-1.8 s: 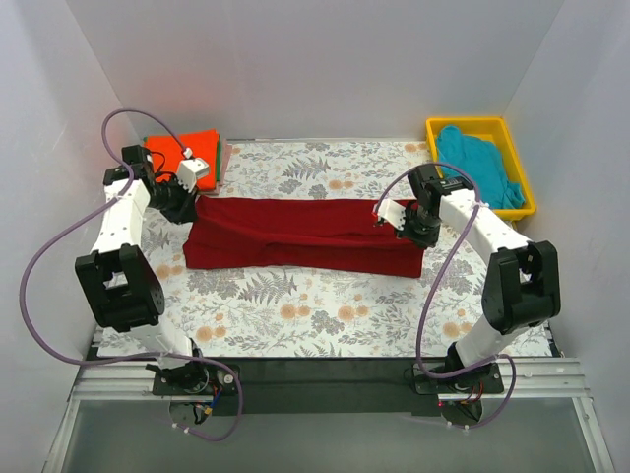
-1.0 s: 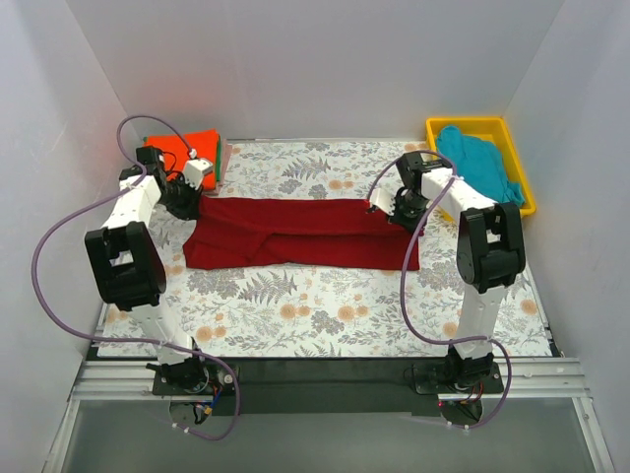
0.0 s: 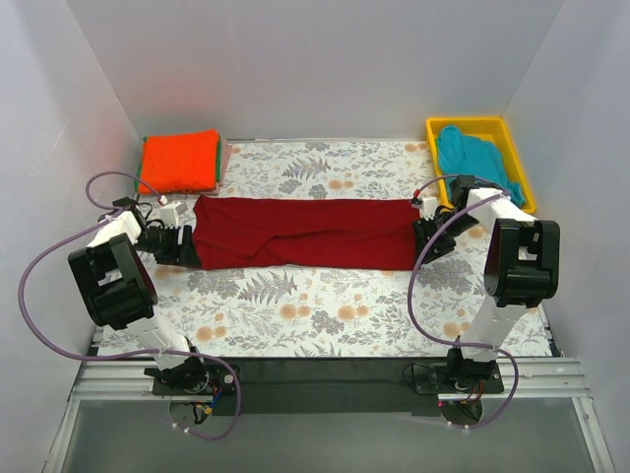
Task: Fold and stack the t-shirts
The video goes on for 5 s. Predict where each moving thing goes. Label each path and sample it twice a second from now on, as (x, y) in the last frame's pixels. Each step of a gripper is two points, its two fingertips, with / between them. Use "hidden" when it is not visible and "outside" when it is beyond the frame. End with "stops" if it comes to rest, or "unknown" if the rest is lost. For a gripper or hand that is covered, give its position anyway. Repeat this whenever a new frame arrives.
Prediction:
robot's left gripper: (187, 264)/(202, 264) (187, 263)/(202, 263) (188, 265)/(203, 265) (192, 263)/(204, 262) (186, 243)/(199, 241) (192, 257)/(205, 251) (192, 257)/(206, 251) (187, 250)/(202, 245) (199, 238)/(210, 233) (203, 252)/(214, 244) (205, 260)/(216, 252)
robot's right gripper: (415, 265)/(424, 262) (411, 263)/(419, 261) (411, 258)/(416, 258) (415, 258)/(415, 258) (415, 258)/(415, 258) (419, 260)/(419, 260) (429, 267)/(429, 267) (424, 267)/(431, 266) (365, 230)/(371, 224) (262, 252)/(261, 240) (254, 265)/(251, 252)

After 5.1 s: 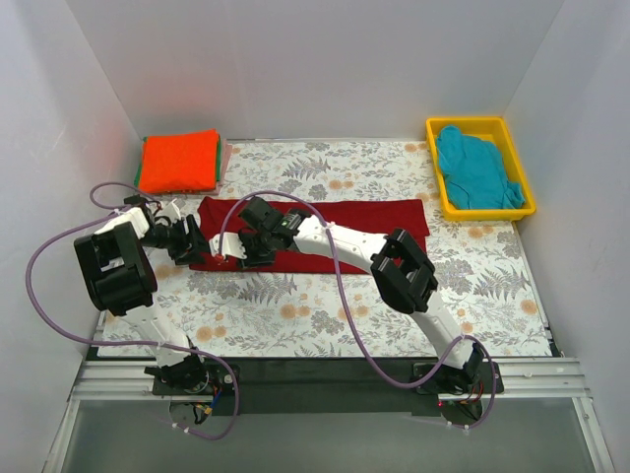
robot's left gripper: (205, 260)/(216, 252) (205, 262)/(216, 254) (205, 262)/(216, 253) (204, 261)/(216, 253) (198, 242)/(208, 237) (224, 186)/(232, 186) (237, 196)/(246, 195) (244, 197)/(245, 197) stops
robot's right gripper: (254, 265)/(251, 252) (254, 260)/(254, 259) (261, 235)/(261, 235) (276, 215)/(280, 200) (320, 208)/(326, 198) (296, 215)/(298, 212) (277, 231)/(285, 228) (276, 225)/(285, 222) (279, 214)/(288, 212) (281, 216)/(289, 214) (285, 216)/(285, 216)

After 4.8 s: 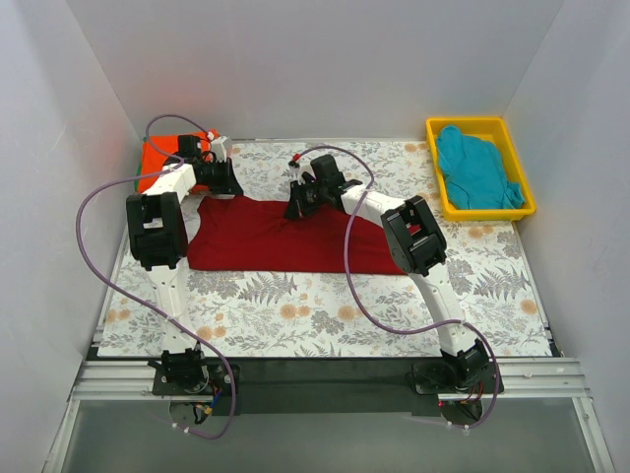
dark red t-shirt: (310, 236) (310, 236) (310, 236) (310, 236) (310, 236) (310, 236) (312, 243) (320, 277) (338, 257) (333, 254) (325, 257)
robot's left gripper: (243, 193)/(244, 193) (242, 194)/(243, 194) (242, 199)/(243, 200) (259, 238)/(260, 238) (252, 232)/(258, 234) (242, 223)/(246, 223) (242, 230)/(246, 229) (266, 233)/(270, 233) (310, 185)/(316, 188) (292, 186)/(301, 188) (288, 216)/(295, 216)
robot's right gripper: (285, 216)/(285, 216) (286, 206)/(286, 206) (287, 206)/(287, 206) (290, 208)/(290, 208) (288, 212)/(298, 205) (354, 202)/(360, 196) (378, 248)/(380, 246) (362, 320)/(362, 315) (359, 299)/(360, 292) (345, 317)/(346, 312) (310, 277)/(311, 271)

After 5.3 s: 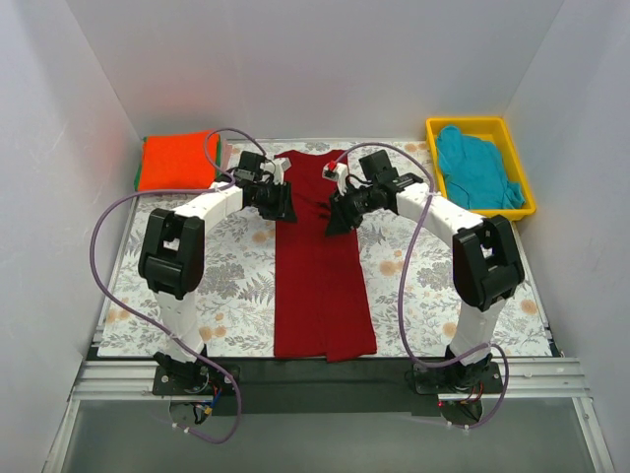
dark red t-shirt: (320, 258) (319, 249) (319, 232) (319, 232) (319, 232) (319, 232) (319, 232) (319, 232) (319, 232) (317, 233) (316, 217)
robot's left gripper: (289, 220)/(297, 220) (285, 218)/(291, 217) (285, 200)/(292, 198) (259, 193)/(273, 208) (277, 293)/(281, 316) (283, 292)/(284, 315) (285, 301)/(285, 324) (287, 313)/(287, 324) (285, 309)/(285, 312) (279, 303)/(279, 306) (279, 237)/(280, 240)
robot's right gripper: (324, 235)/(326, 231) (334, 222)/(338, 220) (331, 202)/(340, 199) (348, 198)/(357, 175) (376, 327)/(371, 305) (371, 320)/(367, 303) (367, 315)/(365, 309) (362, 310)/(362, 310) (363, 306)/(363, 306) (367, 304)/(367, 304) (355, 244)/(355, 244)

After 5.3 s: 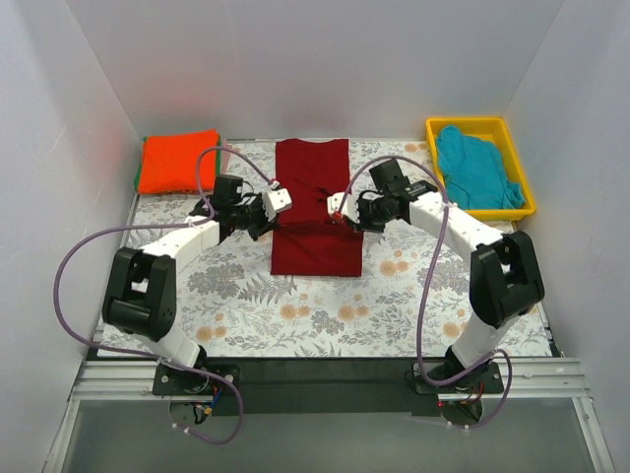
dark red t-shirt: (315, 209) (313, 199) (312, 198) (312, 198) (312, 198) (313, 192) (320, 240) (323, 274) (325, 267) (324, 266) (329, 289)
robot's left gripper: (278, 224)/(279, 226) (278, 196)/(279, 198) (264, 192)/(271, 202) (274, 236)/(280, 249) (278, 249)/(280, 257) (280, 222)/(280, 225) (277, 276)/(277, 278) (279, 285)/(279, 288) (290, 228)/(291, 230) (288, 251)/(289, 253) (290, 261)/(291, 262)
robot's right gripper: (355, 228)/(355, 228) (346, 201)/(346, 200) (359, 195)/(362, 176) (345, 258)/(344, 242) (346, 253)/(346, 253) (342, 218)/(342, 218) (356, 293)/(356, 293) (366, 302)/(366, 302) (363, 243)/(363, 243) (360, 254)/(360, 254) (363, 263)/(363, 263)

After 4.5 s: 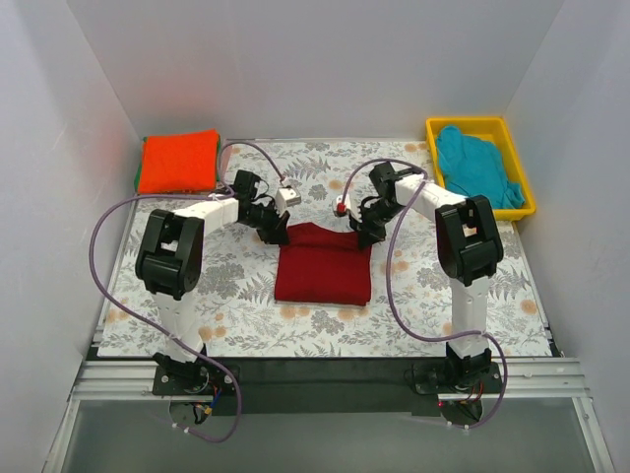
dark red t-shirt: (324, 265) (328, 288) (330, 293) (330, 283) (337, 282) (338, 281) (338, 281) (334, 292) (330, 306) stops
robot's left gripper: (289, 243)/(290, 244) (290, 266)/(290, 268) (291, 260)/(292, 262) (303, 232)/(304, 233) (303, 233)/(314, 243) (291, 254)/(305, 264) (304, 220)/(314, 230) (304, 263)/(308, 266) (293, 254)/(301, 269) (315, 257)/(317, 276) (323, 272)/(323, 278)
robot's right gripper: (359, 249)/(359, 249) (364, 270)/(364, 270) (363, 267)/(363, 267) (372, 264)/(372, 264) (382, 273)/(382, 273) (381, 265)/(383, 257) (373, 254)/(377, 250) (354, 260)/(356, 258) (341, 262)/(343, 259) (320, 262)/(321, 262) (318, 268)/(318, 268)

